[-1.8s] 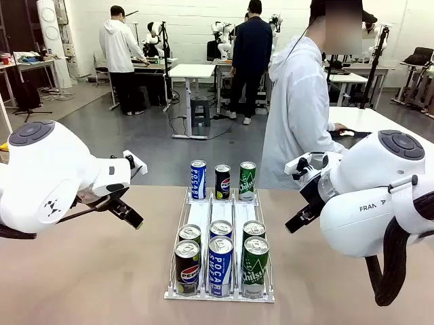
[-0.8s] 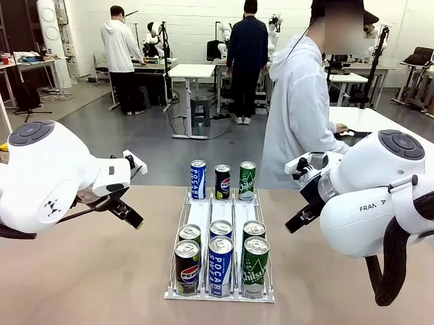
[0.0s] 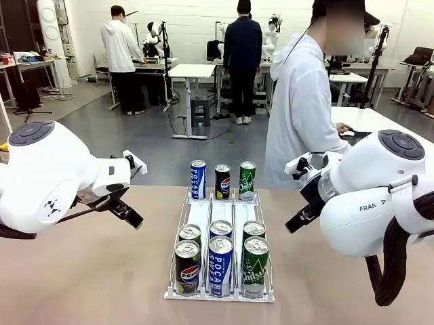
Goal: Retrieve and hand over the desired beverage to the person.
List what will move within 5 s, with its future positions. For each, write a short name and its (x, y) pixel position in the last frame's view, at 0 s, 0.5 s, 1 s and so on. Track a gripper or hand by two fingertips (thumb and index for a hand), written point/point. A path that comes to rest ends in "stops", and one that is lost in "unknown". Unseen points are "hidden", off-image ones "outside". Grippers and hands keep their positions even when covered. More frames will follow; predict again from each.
black serving tray: (372, 142) (371, 142) (360, 142) (336, 141) (307, 139) (269, 135) (240, 132) (229, 131) (222, 135) (217, 137) (216, 137)
hand on the left: outside (380, 147)/(389, 152) (363, 146)/(369, 152) (315, 144)/(312, 147) (268, 140)/(261, 141) (226, 131)/(221, 133) (200, 121)/(193, 127) (187, 114)/(181, 126) (173, 117)/(169, 130) (163, 123)/(161, 133) (161, 123)/(161, 133)
hand on the right: (343, 130)/(353, 129) (341, 127)/(350, 126) outside (349, 130)/(359, 131) (335, 131)/(343, 133) (305, 131)/(311, 135) (286, 129)/(290, 136) (285, 126)/(285, 136) (281, 127)/(281, 137) (276, 129)/(277, 139) (273, 127)/(275, 139)
robot's left gripper: (139, 226)/(118, 211) (128, 177)/(105, 159) (123, 136)/(99, 117) (120, 145)/(100, 132) (46, 113)/(43, 116) (12, 97)/(7, 103) stops
robot's right gripper: (313, 215)/(290, 230) (334, 174)/(307, 190) (360, 136)/(328, 152) (362, 138)/(333, 150) (433, 129)/(430, 125) outside stops

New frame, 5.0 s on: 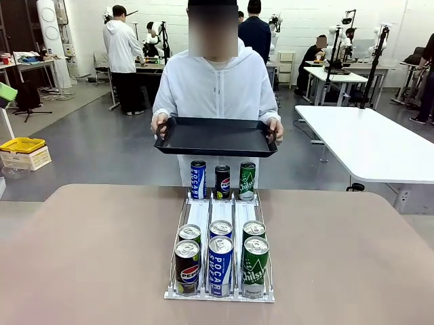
black serving tray: (216, 137) (222, 133) (228, 133) (227, 134) (226, 135) (226, 135) stops
blue Pocari Sweat can: (198, 179) (198, 179) (198, 179) (198, 179) (198, 178) (198, 170) (198, 139) (198, 121) (198, 142) (198, 171) (199, 179)
hand on the left: (161, 123)/(161, 133) (175, 123)/(171, 131) (179, 121)/(172, 134) (192, 143)/(187, 151) (202, 159)/(199, 164) (203, 152)/(198, 160) (203, 119)/(197, 127) (203, 99)/(197, 107) (204, 122)/(197, 131) (205, 153)/(198, 162) (189, 148)/(185, 161)

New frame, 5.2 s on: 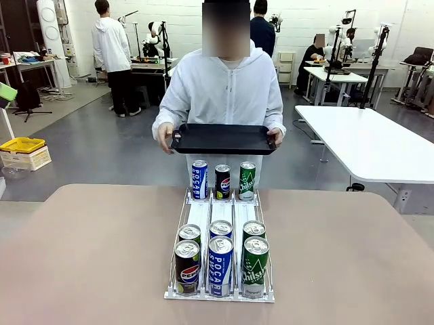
hand on the left: (172, 133)/(170, 152) (170, 131)/(169, 143) (172, 133)/(170, 144) outside outside outside outside outside outside outside outside
hand on the right: (269, 133)/(276, 144) (264, 135)/(271, 144) (265, 135)/(272, 145) (270, 131)/(275, 142) (271, 129)/(276, 139) stops
robot's left gripper: (14, 99)/(9, 105) (14, 99)/(9, 105) (111, 136)/(90, 137) (184, 204)/(146, 197) (199, 213)/(161, 206) (198, 213)/(160, 206) (207, 222)/(168, 215) (230, 239)/(190, 236) (244, 248)/(203, 246) stops

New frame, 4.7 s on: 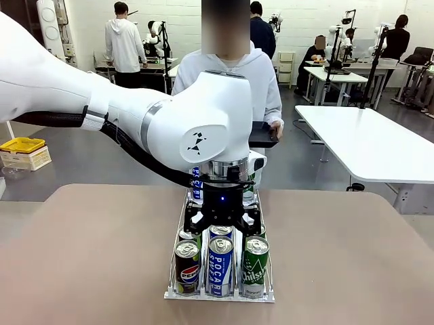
black serving tray: (227, 134) (227, 134) (227, 134) (227, 133) (227, 133) (227, 133) (227, 133) (227, 133) (228, 132) (226, 137) (221, 155)
blue Pocari Sweat can: (220, 266) (220, 266) (220, 266) (220, 266) (219, 266) (218, 266) (214, 239) (212, 197) (214, 144) (217, 140) (218, 141)
blue Pocari Sweat can: (220, 248) (220, 248) (220, 248) (220, 248) (220, 248) (220, 248) (223, 256) (223, 264) (219, 266) stops
hand on the left: outside outside outside outside outside outside outside (184, 121)/(180, 130) (189, 120)/(182, 129) (184, 118)/(174, 134) (173, 130)/(161, 153)
hand on the right: (273, 127)/(277, 137) (273, 127)/(277, 137) (273, 127)/(278, 137) (273, 127)/(278, 137) (273, 127)/(278, 137) (274, 127)/(279, 137) (274, 125)/(278, 136) (274, 124)/(278, 136) (273, 121)/(278, 134) (275, 121)/(280, 139) (277, 133)/(283, 158)
robot's left gripper: (244, 248)/(203, 246) (241, 246)/(201, 244) (238, 246)/(198, 243) (237, 253)/(197, 250) (224, 256)/(212, 255) (223, 255)/(214, 254) (228, 244)/(203, 241) (226, 168)/(198, 166) (227, 127)/(202, 127) (230, 125)/(206, 125) (230, 126)/(206, 125)

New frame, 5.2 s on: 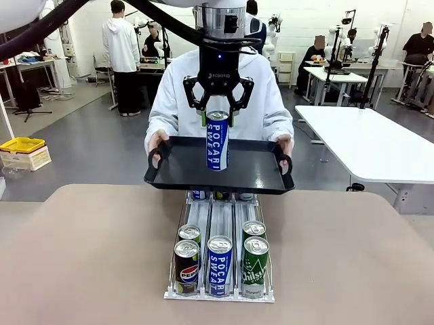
black serving tray: (220, 165) (217, 168) (219, 168) (221, 167) (223, 167) (220, 167) (211, 168) (210, 167) (212, 158) (218, 139) (225, 129)
blue Pocari Sweat can: (218, 141) (218, 141) (218, 144) (218, 147) (218, 150) (229, 146) (230, 155) (227, 156) (230, 149) (234, 129) (237, 119)
hand on the left: (167, 138)/(156, 162) (161, 143)/(151, 167) (164, 142)/(153, 166) (166, 142)/(156, 165) (168, 141)/(158, 163) (166, 142)/(157, 161) (160, 140)/(151, 160) (161, 140)/(150, 160) (164, 132)/(153, 151) (172, 118)/(162, 134) (183, 112)/(175, 125)
hand on the right: (278, 140)/(285, 168) (273, 143)/(282, 170) (276, 143)/(285, 170) (280, 143)/(287, 170) (283, 144)/(290, 170) (281, 144)/(287, 170) (275, 144)/(279, 171) (270, 143)/(277, 171) (270, 134)/(278, 161) (272, 120)/(278, 140) (273, 118)/(278, 131)
robot's left gripper: (230, 126)/(206, 125) (230, 126)/(206, 125) (230, 126)/(206, 125) (230, 127)/(206, 126) (231, 136)/(209, 135) (242, 133)/(221, 132) (242, 141)/(222, 140) (241, 143)/(218, 143) (249, 139)/(215, 139) (248, 123)/(212, 122) (223, 73)/(188, 73)

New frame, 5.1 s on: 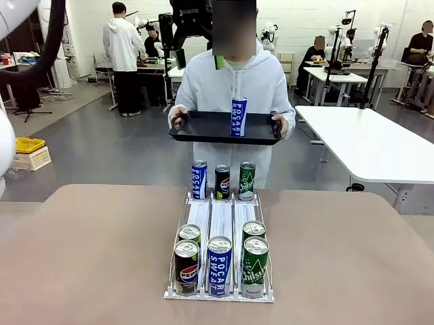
black serving tray: (226, 127) (224, 137) (223, 146) stops
blue Pocari Sweat can: (238, 117) (237, 128) (235, 137) stops
black Pepsi can: (222, 182) (222, 182) (222, 182) (222, 182) (222, 182) (223, 182) (223, 182) (223, 173) (224, 150) (224, 110) (224, 102)
hand on the left: (185, 112)/(178, 124) (184, 126)/(177, 135) (182, 137)/(177, 144) (198, 138)/(193, 145) (214, 140)/(208, 146) (223, 148)/(215, 153) (228, 161)/(216, 164) (231, 158)/(217, 162) (231, 132)/(216, 139) (231, 91)/(216, 98) (233, 82)/(216, 89)
hand on the right: (273, 118)/(279, 129) (270, 129)/(274, 140) (267, 137)/(269, 148) stops
robot's left gripper: (218, 69)/(183, 69) (175, 71)/(145, 66) (132, 105)/(95, 96) (110, 129)/(70, 116) (81, 105)/(38, 101) (83, 106)/(40, 103) (82, 106)/(39, 103) (7, 110)/outside outside outside outside

